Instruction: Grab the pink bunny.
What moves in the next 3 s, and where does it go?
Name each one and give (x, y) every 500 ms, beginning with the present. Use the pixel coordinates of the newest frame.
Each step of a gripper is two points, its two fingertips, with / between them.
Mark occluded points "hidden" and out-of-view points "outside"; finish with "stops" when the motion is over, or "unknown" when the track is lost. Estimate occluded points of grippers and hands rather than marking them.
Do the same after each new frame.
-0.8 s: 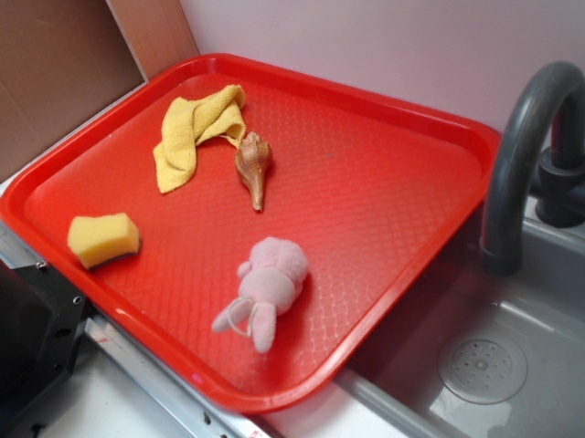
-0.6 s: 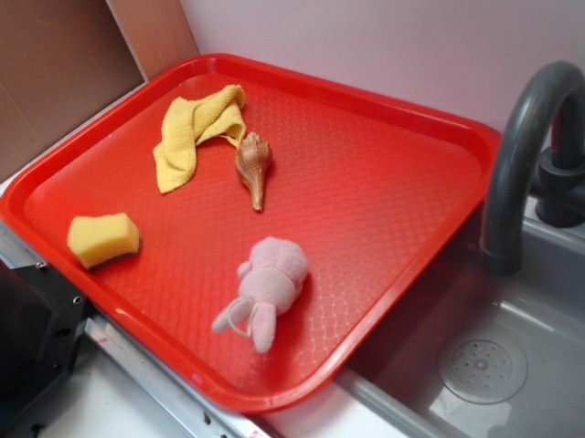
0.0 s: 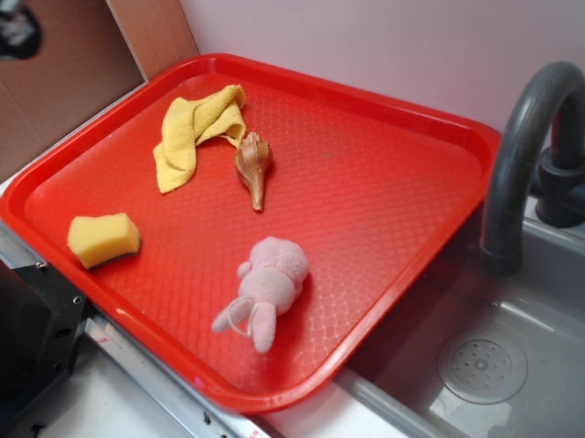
pink plush bunny: (267, 287) (267, 287) (267, 287) (271, 293) (274, 300) (172, 212) (111, 160)
robot's right gripper: outside/(32, 63) (71, 129)/(165, 121) (196, 216)/(284, 206) (248, 293)/(331, 291) (269, 320)/(330, 322) (208, 275)/(265, 275) (95, 126)/(143, 121)

